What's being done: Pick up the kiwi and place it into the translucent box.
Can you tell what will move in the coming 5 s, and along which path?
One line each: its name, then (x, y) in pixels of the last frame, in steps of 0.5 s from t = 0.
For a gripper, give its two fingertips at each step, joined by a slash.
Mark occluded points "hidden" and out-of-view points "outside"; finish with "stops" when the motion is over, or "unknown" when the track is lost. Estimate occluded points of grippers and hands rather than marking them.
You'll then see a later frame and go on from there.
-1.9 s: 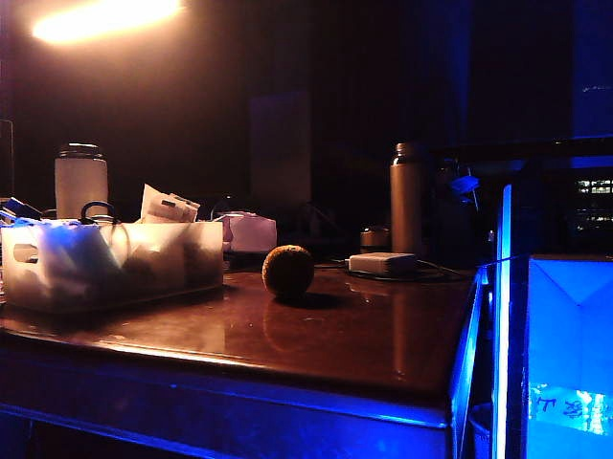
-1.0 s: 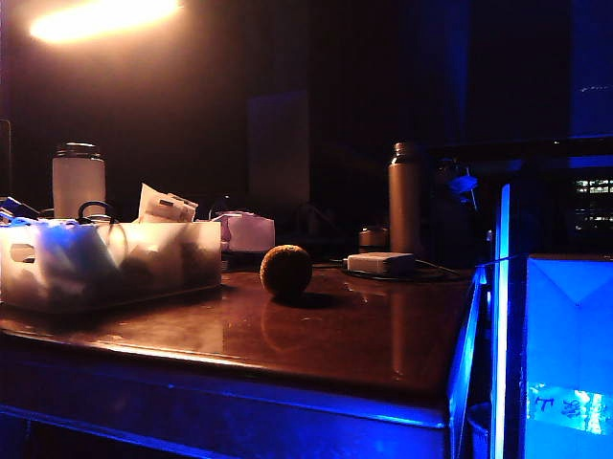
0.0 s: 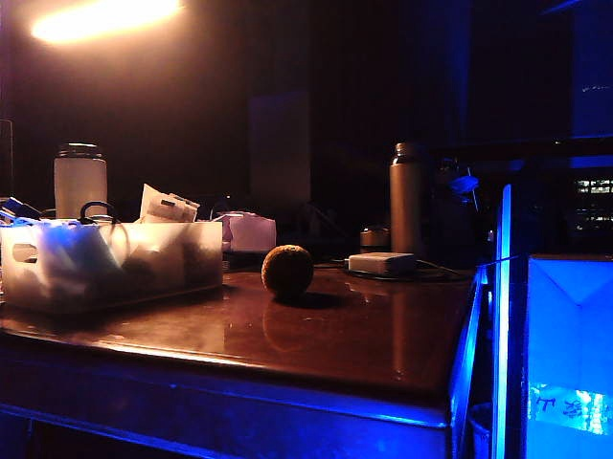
brown kiwi: (288, 271) (288, 271) (288, 271) (288, 271) (288, 271) (288, 270) (260, 218) (215, 180) (160, 166) (108, 197) (73, 217)
robot's right gripper: (541, 6)/(542, 7) (354, 125)/(355, 126) (272, 198)/(318, 230) (255, 224)/(314, 255) (258, 261)/(321, 283) (246, 269)/(307, 291) (242, 263)/(285, 281) (188, 130)/(227, 154) (120, 162)/(163, 183) (66, 182)/(132, 208) (88, 139)/(150, 166)

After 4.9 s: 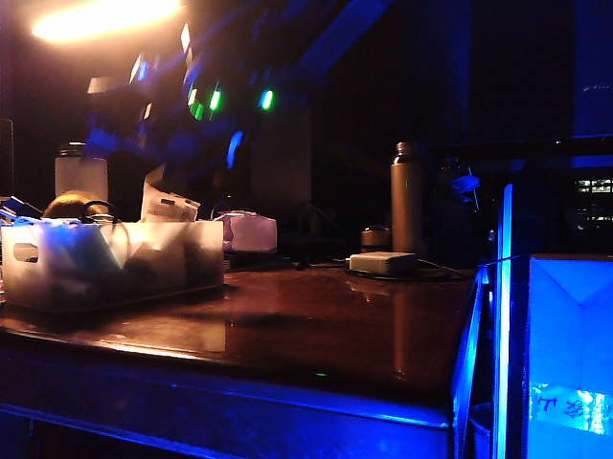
robot's right gripper: (80, 157)/(144, 184) (227, 72)/(227, 72) outside outside outside (562, 57)/(563, 58) (588, 179)/(590, 179) (610, 254)/(611, 254) (611, 259)/outside (611, 259)/outside outside

